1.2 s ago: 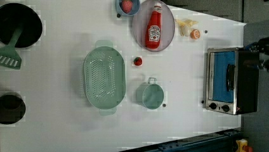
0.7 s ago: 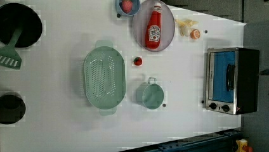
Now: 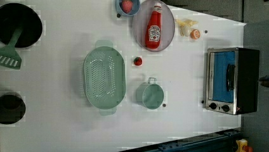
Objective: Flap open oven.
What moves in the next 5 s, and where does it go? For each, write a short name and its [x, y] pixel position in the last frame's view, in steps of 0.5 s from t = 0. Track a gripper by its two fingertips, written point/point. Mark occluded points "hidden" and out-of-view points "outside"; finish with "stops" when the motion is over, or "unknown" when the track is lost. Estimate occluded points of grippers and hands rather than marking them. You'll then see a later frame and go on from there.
blue oven door with black handle: [224, 77] [224, 77] [224, 77] [224, 77] [224, 77] [224, 77] [224, 77] [223, 77] [219, 77] [208, 76] [200, 76]
robot gripper: [261, 84]/[258, 80] [254, 89]/[252, 86] [253, 87]/[252, 84] [246, 84]/[246, 82] [237, 82]/[237, 80] [230, 81]/[230, 79] [229, 80]/[229, 78] [227, 80]/[227, 77] [216, 77]/[216, 75] [202, 78]/[202, 76] [190, 79]/[190, 77]

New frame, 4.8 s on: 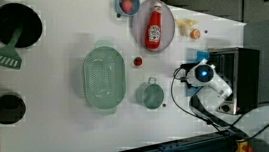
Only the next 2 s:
robot gripper: [194, 79]/[194, 76] [191, 78]/[191, 76] [197, 73]/[196, 70] [212, 71]/[211, 67] [222, 73]/[224, 68]

